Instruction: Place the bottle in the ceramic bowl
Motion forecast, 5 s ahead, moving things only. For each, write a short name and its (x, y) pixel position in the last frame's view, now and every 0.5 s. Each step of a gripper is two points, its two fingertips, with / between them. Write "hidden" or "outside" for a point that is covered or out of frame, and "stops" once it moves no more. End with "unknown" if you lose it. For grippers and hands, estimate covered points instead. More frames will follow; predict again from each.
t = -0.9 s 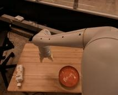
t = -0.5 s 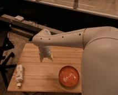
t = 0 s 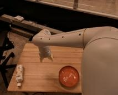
clear plastic bottle with white cap: (20, 75) (20, 75) (20, 75) (20, 75) (20, 75) (20, 75) (19, 75) (19, 74) (19, 74) stops
robot's right gripper: (42, 63)/(53, 62) (42, 63)/(53, 62) (42, 63)/(53, 62) (39, 66)/(50, 64) (27, 79)/(39, 74) (14, 88)/(27, 80) (7, 90)/(20, 81) (7, 88)/(20, 79) (8, 85)/(21, 78) (8, 85)/(20, 77) (9, 83)/(20, 75)

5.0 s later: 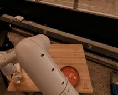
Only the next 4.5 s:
clear plastic bottle with white cap: (18, 73) (17, 73) (18, 73) (21, 67) (28, 62) (43, 61) (58, 60) (68, 64) (71, 71) (72, 76)
robot's right gripper: (9, 83)/(20, 75) (11, 81)/(22, 74) (17, 79)/(21, 77) (18, 75)/(19, 75) (30, 65)/(31, 64) (45, 62)/(45, 62) (58, 62)/(59, 62) (68, 67)/(69, 67) (70, 74)/(74, 73) (66, 82)/(78, 77)

